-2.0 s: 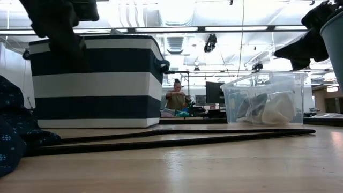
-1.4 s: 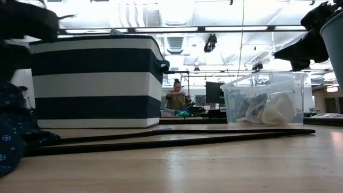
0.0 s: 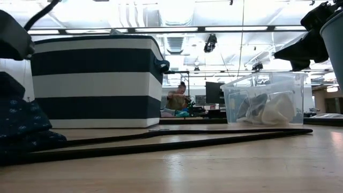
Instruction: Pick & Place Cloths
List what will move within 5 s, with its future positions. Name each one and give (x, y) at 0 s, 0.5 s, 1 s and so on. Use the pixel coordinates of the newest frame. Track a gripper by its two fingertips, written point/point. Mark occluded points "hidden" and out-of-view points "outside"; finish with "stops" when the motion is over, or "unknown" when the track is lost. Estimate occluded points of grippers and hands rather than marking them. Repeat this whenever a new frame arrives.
navy patterned cloth: (13, 122) (29, 75) (54, 83) (70, 76) (80, 74) (81, 79) stops
robot's left gripper: outside (20, 22)/(18, 20) outside outside outside (105, 20)/(107, 20) (98, 31)/(105, 30) (94, 16)/(97, 6) (64, 21)/(67, 7) (43, 64)/(50, 60) (50, 82)/(61, 78)

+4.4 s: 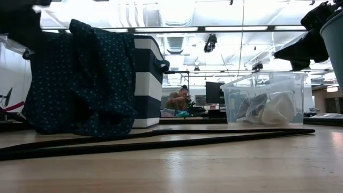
navy patterned cloth: (81, 81) (81, 81) (89, 81) (101, 80) (106, 80) (107, 55) (108, 31) (103, 26) (101, 33) (106, 42) hidden
robot's left gripper: (48, 54)/(54, 47) (46, 82)/(56, 78) (73, 77)/(81, 71) (103, 67)/(110, 57) (115, 61)/(120, 56) (128, 20)/(128, 20) outside outside outside (112, 9)/(112, 9) (111, 36)/(113, 36)

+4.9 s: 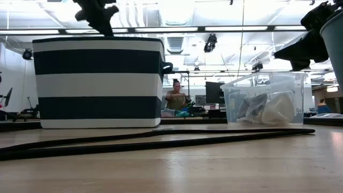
robot's left gripper: (109, 37)/(110, 37) (109, 46)/(114, 42) (105, 45)/(108, 39) (111, 24)/(113, 17) outside (86, 13)/(86, 13) (60, 15)/(60, 15) (56, 35)/(56, 35) (63, 36)/(62, 35) stops

